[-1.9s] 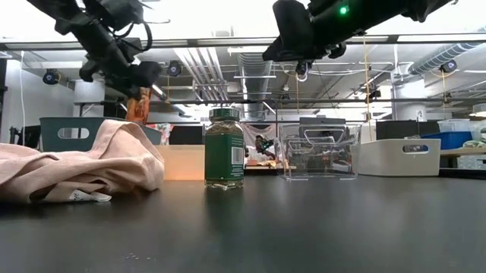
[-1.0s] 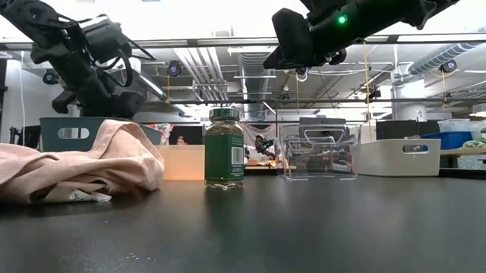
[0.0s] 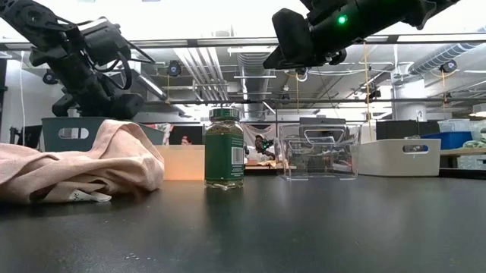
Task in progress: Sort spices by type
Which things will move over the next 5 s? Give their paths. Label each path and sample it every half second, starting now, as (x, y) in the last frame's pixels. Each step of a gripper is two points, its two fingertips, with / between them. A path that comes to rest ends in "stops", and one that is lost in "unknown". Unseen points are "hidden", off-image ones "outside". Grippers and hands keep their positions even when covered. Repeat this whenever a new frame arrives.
green-labeled spice jar: (224, 149) (224, 149) (224, 149) (224, 149) (224, 149) (224, 149) (223, 149) (215, 111) (215, 98) (206, 124) (202, 139)
left gripper: (106, 142)/(124, 138) (112, 135)/(128, 131) (118, 129)/(132, 124) (133, 86)/(140, 81) (144, 51)/(146, 47) (143, 50)/(146, 46) (144, 52)/(146, 47) (137, 61)/(139, 57) (126, 67)/(129, 63) (121, 72)/(124, 68) (121, 75)/(124, 71)
right gripper: (264, 64)/(275, 67) (263, 65)/(275, 67) (263, 66)/(274, 68) (241, 57)/(252, 64) (221, 59)/(234, 69) (212, 101)/(237, 105) (209, 119)/(236, 120) (203, 84)/(226, 86) (209, 80)/(227, 83) (200, 106)/(216, 108) (194, 122)/(213, 123)

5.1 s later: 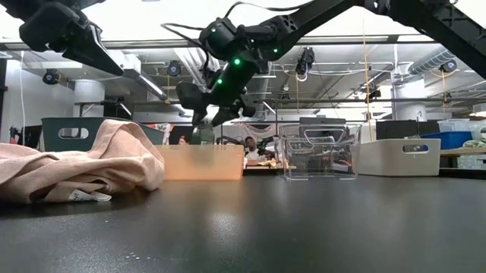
green-labeled spice jar: (202, 142) (213, 160) (218, 168) (218, 168) (218, 168) (218, 168) (217, 167) (215, 141) (229, 90) (247, 76) (265, 73)
left gripper: (121, 76)/(124, 72) (121, 77)/(124, 73) (122, 76)/(125, 72) (124, 74)/(127, 70) (126, 71)/(129, 67) (126, 71)/(129, 67) (126, 71)/(129, 67) (129, 68)/(132, 64) outside outside (204, 58)/(202, 44)
right gripper: (194, 125)/(213, 125) (204, 114)/(220, 115) (211, 118)/(224, 120) (206, 134)/(220, 136) (197, 152)/(210, 152) (199, 168)/(213, 167) (207, 172)/(214, 169) (207, 146)/(214, 143) (222, 92)/(229, 87) (241, 78)/(240, 68) (260, 77)/(250, 61)

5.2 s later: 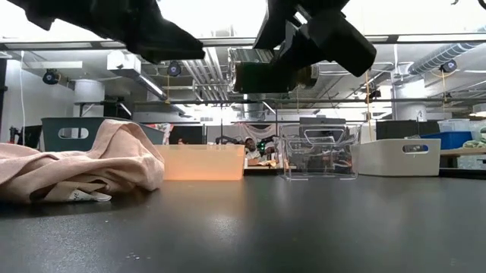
green-labeled spice jar: (273, 71) (270, 71) (267, 73) (264, 78) (256, 77) (237, 47) (224, 10) (222, 0) (222, 0) (224, 10) (226, 22)
left gripper: (204, 58)/(202, 44) (223, 65)/(201, 46) (237, 72)/(216, 56) (245, 78)/(230, 64) (238, 74)/(225, 62) (217, 47)/(207, 39) (205, 11)/(195, 8) (204, 0)/(194, 0) (205, 0)/(196, 0) (204, 14)/(193, 9) (202, 31)/(188, 20)
right gripper: (267, 76)/(254, 58) (264, 76)/(250, 58) (260, 78)/(247, 60) (253, 79)/(242, 62) (258, 67)/(252, 51) (285, 38)/(278, 25) (280, 25)/(281, 19) (252, 8)/(257, 5) (238, 1)/(242, 0) (231, 5)/(239, 7) (224, 11)/(238, 15)

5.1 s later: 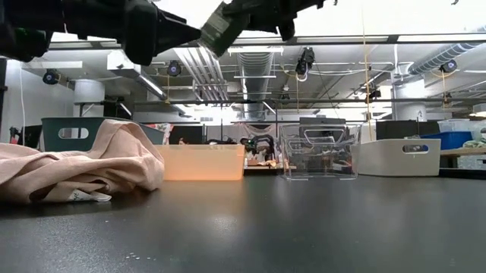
green-labeled spice jar: (226, 24) (242, 47) (225, 93) (206, 120) (203, 134) (210, 150) stops
left gripper: (202, 34)/(188, 22) (188, 29)/(182, 24) (168, 5)/(164, 0) (158, 37)/(151, 27) (156, 45)/(149, 31) (156, 47)/(149, 34) (156, 48)/(150, 35) (156, 48)/(150, 35) (156, 49)/(150, 36) (156, 49)/(150, 36) (158, 33)/(152, 23)
right gripper: (223, 12)/(238, 17) (239, 39)/(249, 36) (220, 90)/(230, 86) (203, 115)/(212, 113) (200, 133)/(209, 129) (206, 143)/(215, 139) (206, 146)/(215, 143) (203, 149)/(213, 145) (201, 150)/(211, 147) (201, 145)/(212, 142) (214, 104)/(221, 108)

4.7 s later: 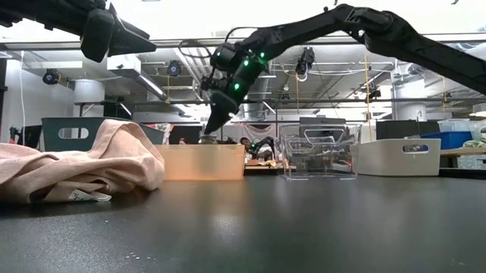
left gripper: (156, 49)/(150, 36) (159, 19)/(154, 11) (166, 2)/(161, 1) (170, 3)/(165, 0) (172, 7)/(170, 3) (175, 12)/(174, 7) (177, 18)/(177, 11) (163, 40)/(163, 30) (159, 49)/(161, 35) stops
right gripper: (204, 134)/(213, 131) (223, 78)/(229, 87) (212, 27)/(217, 29) (230, 63)/(235, 66) (302, 70)/(308, 72) (382, 72)/(389, 72) (456, 74)/(464, 73) outside outside outside outside

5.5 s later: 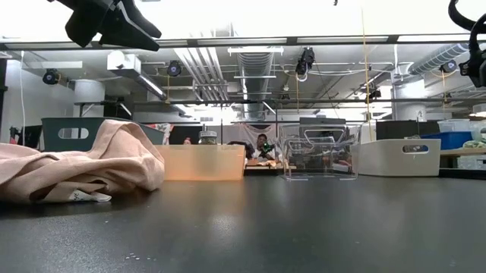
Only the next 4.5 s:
small clear bottle of brown spice: hidden (425, 67) (335, 54) (320, 84) (313, 130) (309, 151) (305, 152) stops
left gripper: (159, 50)/(161, 36) (162, 44)/(163, 30) (163, 40)/(165, 34) stops
right gripper: outside (410, 59)/(444, 52) (326, 49)/(346, 50) (313, 81)/(328, 80) (308, 128)/(320, 126) (303, 148)/(315, 145) (299, 150)/(312, 146) stops

